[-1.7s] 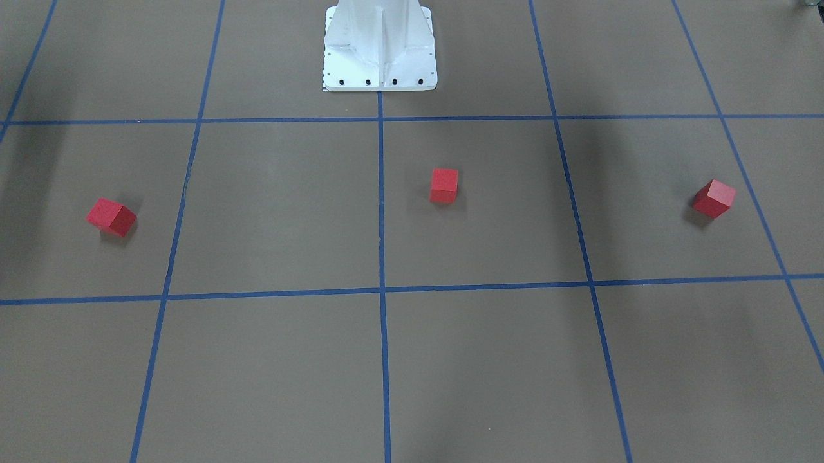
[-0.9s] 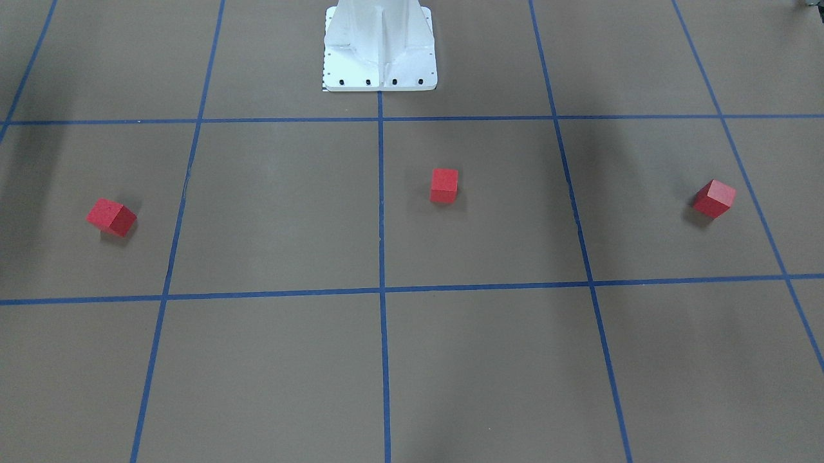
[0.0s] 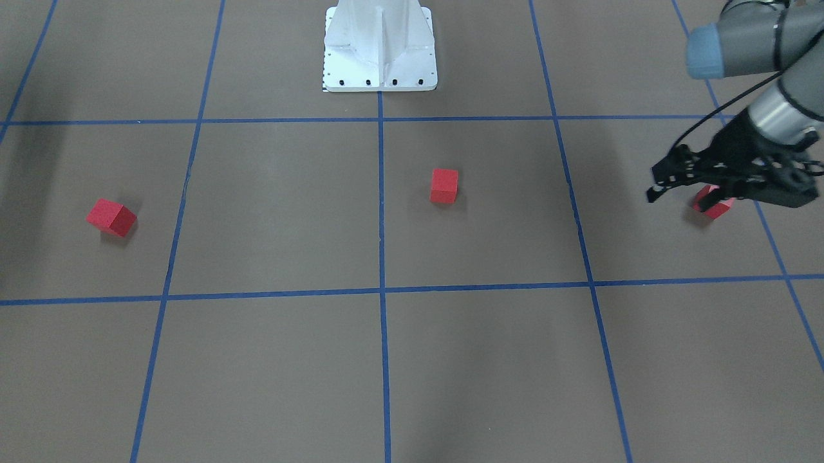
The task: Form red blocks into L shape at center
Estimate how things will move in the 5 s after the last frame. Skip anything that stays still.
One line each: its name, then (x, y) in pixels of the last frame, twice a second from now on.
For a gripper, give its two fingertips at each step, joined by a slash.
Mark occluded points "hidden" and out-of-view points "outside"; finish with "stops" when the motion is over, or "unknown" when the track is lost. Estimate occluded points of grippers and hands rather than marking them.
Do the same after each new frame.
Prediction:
red cube: (444, 185) (444, 185) (444, 185) (444, 185) (442, 186) (440, 186) (433, 193) (412, 216) (382, 249) stops
robot's left gripper: (698, 208)/(649, 198) (564, 187)/(518, 178) (493, 169)/(449, 163) (467, 182)/(425, 177) (468, 189)/(426, 185) (460, 187)/(420, 183) (447, 192)/(423, 189) (415, 225)/(388, 223) (393, 249)/(366, 249) stops

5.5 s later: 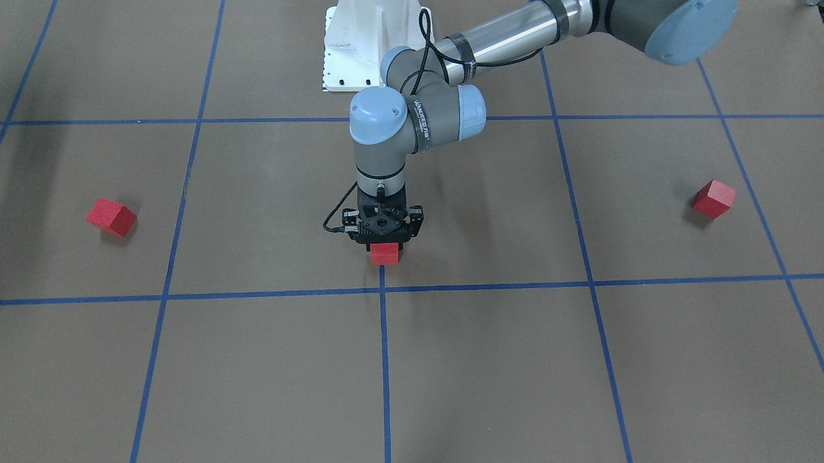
red cube: (112, 217) (112, 217) (112, 217) (112, 217) (112, 217) (112, 217) (112, 217) (112, 217) (112, 217) (180, 206) (252, 195)
robot's left gripper: (398, 248)/(370, 249) (399, 242)/(351, 242) (445, 225)/(389, 224) (553, 214)/(498, 211) (573, 215)/(518, 212) (575, 217)/(520, 214) (576, 218)/(521, 215) (577, 219)/(523, 216) (581, 218)/(527, 216) (615, 222)/(560, 220) (721, 224)/(664, 217)
robot's right gripper: outside outside outside (40, 184)/outside (80, 189)/(29, 198) (117, 207)/(74, 201) (122, 216)/(80, 210) (130, 217)/(87, 211) (128, 220)/(97, 216) (150, 220)/(124, 218) (263, 200)/(235, 202)

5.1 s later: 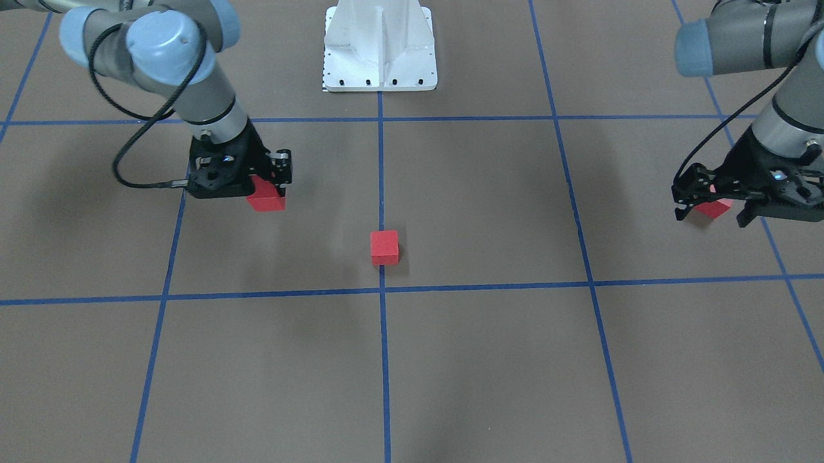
red cube: (265, 193) (314, 193) (363, 194) (393, 197) (383, 206) (382, 213) (381, 218) stops
robot's left gripper: (739, 223)/(681, 216) (772, 222)/(715, 214) (775, 227)/(718, 219) (775, 231)/(719, 223) (775, 244)/(719, 235) stops
robot's right gripper: (283, 194)/(254, 196) (349, 168)/(321, 172) (405, 184)/(377, 184) (408, 202)/(381, 200) (395, 212)/(369, 210) (394, 219)/(368, 217) (394, 220)/(368, 218) stops

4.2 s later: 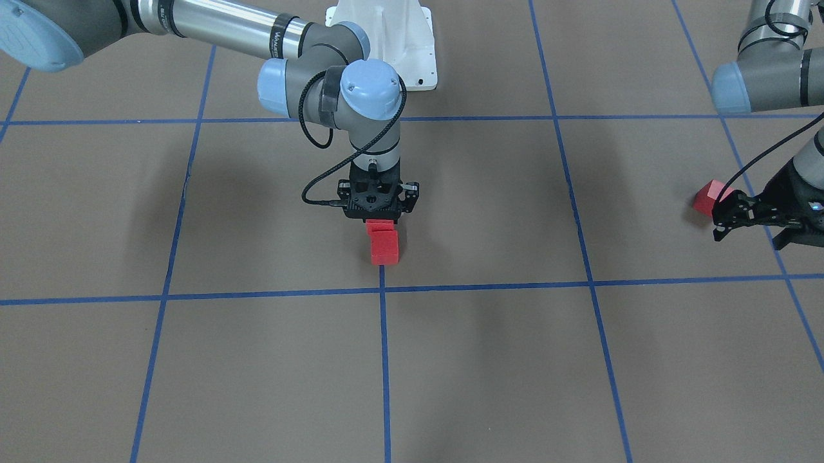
robot's left gripper: (774, 246)/(718, 237) (774, 246)/(718, 238) (773, 247)/(718, 238) (776, 243)/(721, 234) (782, 223)/(731, 216) (783, 203)/(738, 204) (763, 203)/(720, 198) (737, 204)/(694, 192) (739, 204)/(696, 188) stops
robot's right gripper: (394, 223)/(367, 222) (395, 224)/(365, 223) (396, 224)/(364, 223) (398, 228)/(352, 226) (349, 225)/(298, 225) (306, 227)/(253, 229) (296, 229)/(244, 231) stops

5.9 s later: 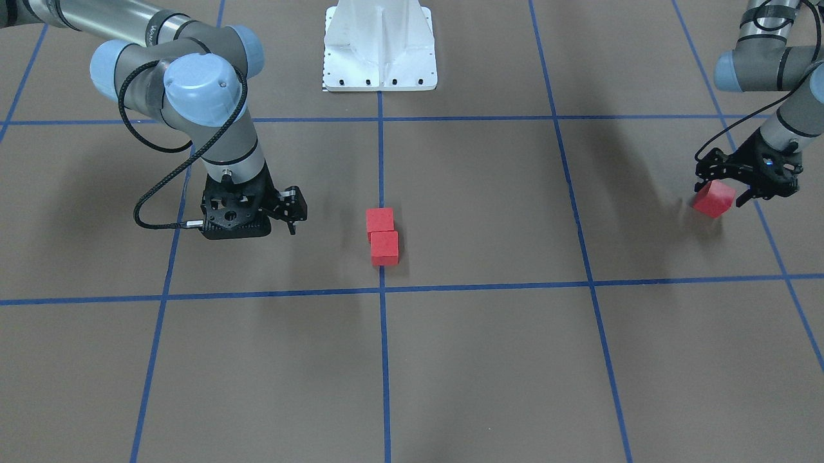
red cube: (713, 198) (711, 198) (710, 198) (693, 214) (665, 235) (602, 238) (526, 233) (481, 235) (460, 241) (439, 246) (432, 247)
robot's left gripper: (736, 205)/(697, 191) (732, 204)/(696, 192) (721, 203)/(696, 194) (709, 218)/(683, 211) (679, 233)/(656, 239) (606, 241)/(591, 257) (519, 223)/(508, 243) (476, 223)/(469, 246) (460, 220)/(454, 244) (439, 236)/(436, 261) (430, 246)/(428, 271)
robot's right gripper: (291, 233)/(239, 236) (291, 233)/(239, 236) (290, 233)/(239, 236) (280, 237)/(228, 240) (214, 253)/(157, 261) (152, 255)/(95, 267) (110, 245)/(54, 260) (101, 240)/(45, 254) stops

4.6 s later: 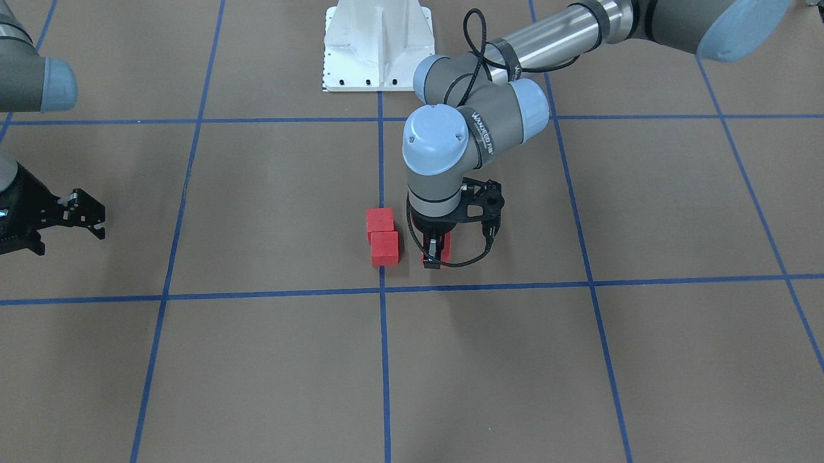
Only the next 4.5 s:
red cube: (436, 247) (431, 247) (426, 247) (421, 247) (417, 246) stops
robot's left gripper: (436, 238)/(434, 263) (429, 246)/(428, 271) (424, 239)/(422, 264) (420, 237)/(418, 262) (417, 235)/(414, 259) stops

